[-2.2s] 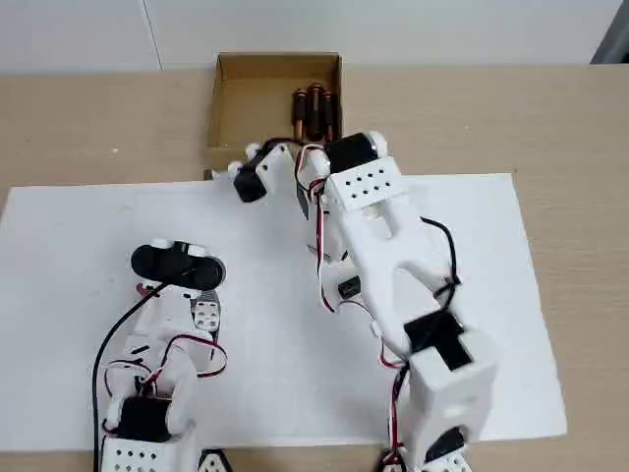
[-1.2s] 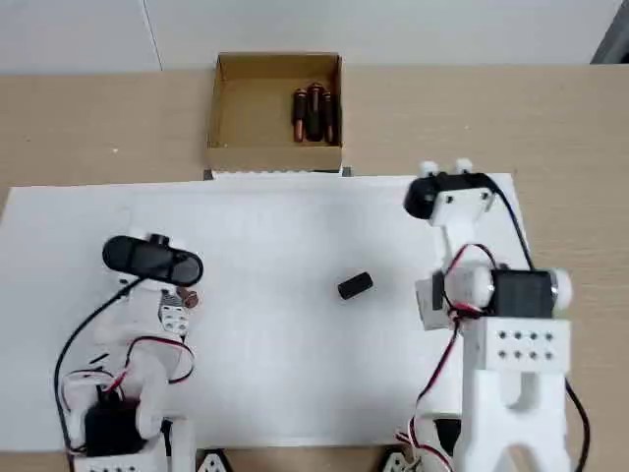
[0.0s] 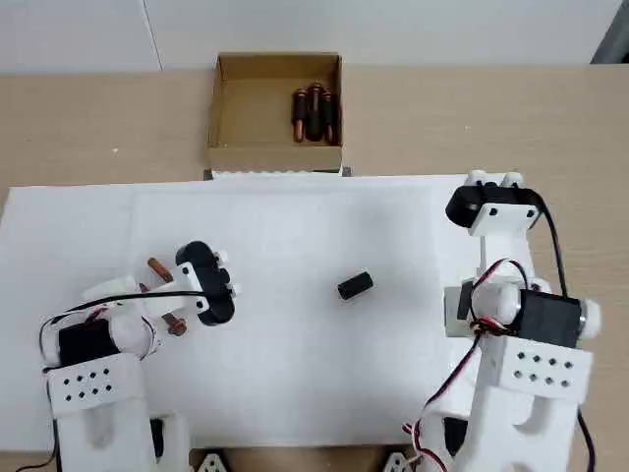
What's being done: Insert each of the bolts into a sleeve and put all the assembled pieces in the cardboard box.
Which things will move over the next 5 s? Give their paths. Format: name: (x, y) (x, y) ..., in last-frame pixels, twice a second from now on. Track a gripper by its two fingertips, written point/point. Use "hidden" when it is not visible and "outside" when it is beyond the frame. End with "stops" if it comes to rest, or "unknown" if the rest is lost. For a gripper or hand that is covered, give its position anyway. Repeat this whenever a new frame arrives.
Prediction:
copper bolt: (161, 309) (161, 309) (161, 309) (161, 309) (161, 309) (169, 302) (177, 288) (179, 282) stops
copper bolt: (173, 283) (173, 283) (173, 283) (173, 283) (173, 283) (174, 280) (180, 271) (183, 265) stops
left gripper: (135, 303)/(141, 316) (138, 304)/(143, 318) (141, 306)/(145, 321) (144, 305)/(148, 323) (148, 297)/(155, 320) (156, 288)/(165, 309) (163, 274)/(173, 294) (164, 265)/(173, 287) (162, 260)/(170, 285) (160, 256)/(166, 282) (166, 261)/(170, 287)

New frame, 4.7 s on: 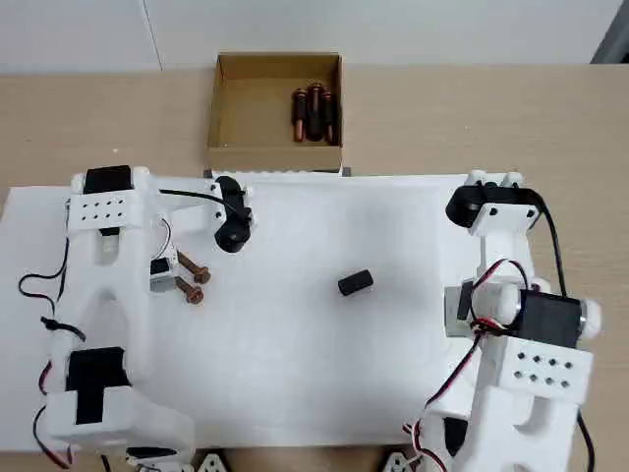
left gripper: (160, 256)/(166, 282) (170, 264)/(173, 290) (175, 269)/(177, 296) (179, 264)/(180, 289) (179, 265)/(181, 291) (178, 270)/(178, 297) (179, 273)/(179, 299) (181, 274)/(181, 301) (183, 277)/(183, 292) (181, 278)/(180, 290) (183, 268)/(183, 279)

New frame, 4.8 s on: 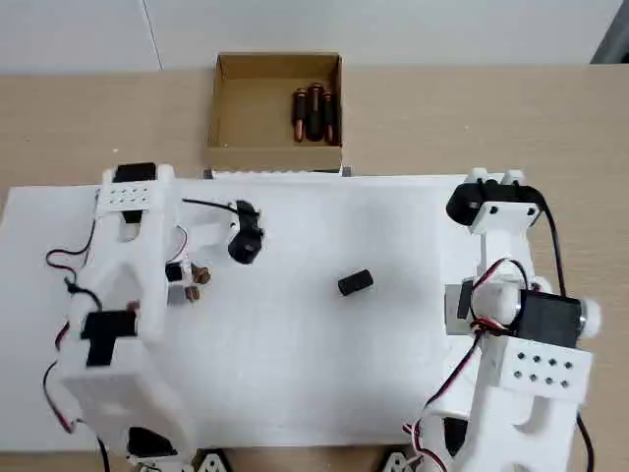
copper bolt: (174, 281) hidden (234, 199) (233, 214) (233, 237) (237, 249) (255, 251) (273, 257) (284, 263) (307, 283) (311, 292)
left gripper: (179, 278)/(178, 290) (190, 246)/(194, 257) (222, 204)/(231, 211) (232, 203)/(245, 208) (228, 225)/(244, 227) (221, 236)/(241, 233) (231, 239)/(254, 233) (249, 245)/(273, 239) (259, 249)/(283, 244) (285, 267)/(306, 268) (284, 278)/(300, 286)
right gripper: (466, 302)/(484, 303) (468, 295)/(485, 296) (464, 287)/(482, 287) (450, 289)/(469, 286) (428, 293)/(448, 289) (374, 294)/(393, 286) (324, 299)/(343, 288) (302, 299)/(322, 287) stops

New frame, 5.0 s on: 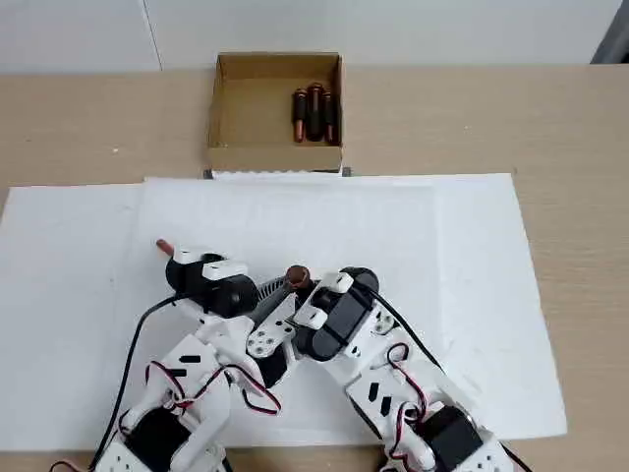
copper bolt: (310, 292) (331, 284) (352, 277) (366, 253) (348, 166) (329, 79) hidden (278, 108) (277, 111) (277, 111) hidden
black sleeve: (312, 295) (332, 287) (352, 279) (365, 254) (347, 165) (328, 75) hidden hidden (267, 127) (267, 127) hidden
left gripper: (286, 278)/(302, 287) (254, 271)/(268, 277) (221, 264)/(234, 266) (195, 258)/(207, 258) (192, 260)/(204, 260) stops
right gripper: (302, 300)/(322, 287) (321, 289)/(343, 279) (341, 278)/(363, 271) (353, 251)/(376, 246) (333, 161)/(356, 156) (313, 71)/(337, 66) (277, 95)/(299, 82) (270, 102)/(302, 79) (276, 99)/(315, 75) (303, 142)/(334, 115) (339, 229)/(352, 201)

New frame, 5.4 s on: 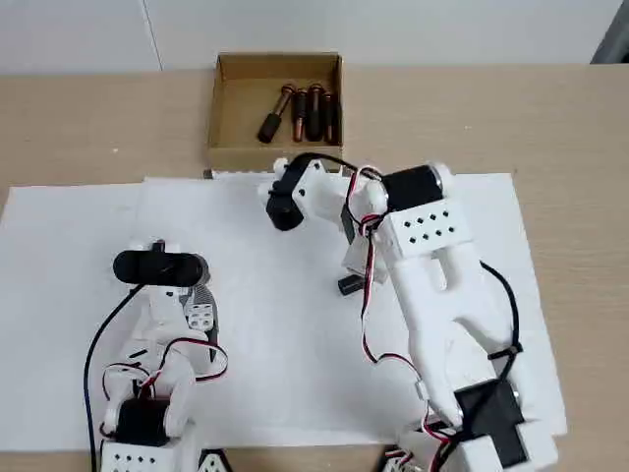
left gripper: (190, 262)/(201, 262) (190, 262)/(201, 262) (190, 262)/(201, 262) (190, 262)/(201, 262) (190, 262)/(201, 262) (187, 258)/(199, 258) (185, 254)/(197, 254) (183, 251)/(195, 251) (168, 240)/(181, 243) (151, 259)/(164, 264) (162, 269)/(176, 277)
right gripper: (358, 273)/(361, 243) (352, 300)/(348, 268) (360, 302)/(352, 269) (358, 293)/(350, 272) (350, 277)/(344, 259) (405, 274)/(407, 264) (460, 271)/(469, 269) (515, 268)/(532, 274) (506, 290)/(523, 296) (498, 312)/(515, 319) (501, 321)/(519, 326)

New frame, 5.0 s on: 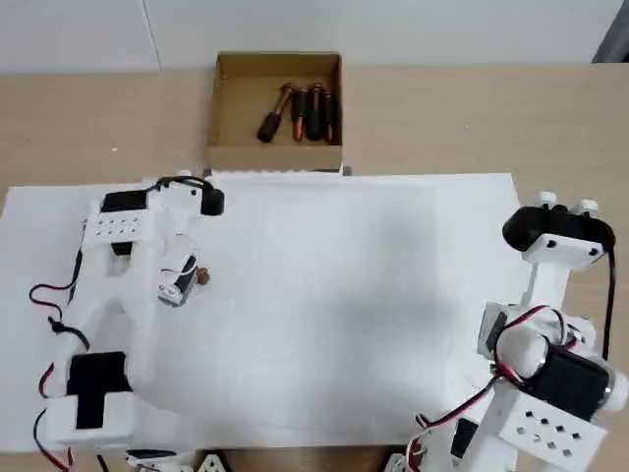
copper bolt: (184, 262) hidden hidden hidden (195, 226) (195, 226) (195, 226) (196, 225) stops
left gripper: (162, 269)/(176, 277) (189, 265)/(200, 275) (196, 226)/(208, 234) (189, 213)/(201, 223) (183, 201)/(194, 212) (191, 213)/(191, 234) (183, 215)/(183, 237) (189, 215)/(188, 236) (195, 215)/(194, 235) (200, 215)/(200, 234) (202, 216)/(201, 232)
right gripper: (501, 321)/(519, 326) (501, 321)/(519, 326) (501, 321)/(519, 326) (501, 321)/(519, 326) (501, 321)/(519, 326) (500, 320)/(518, 325) (488, 317)/(506, 322) stops

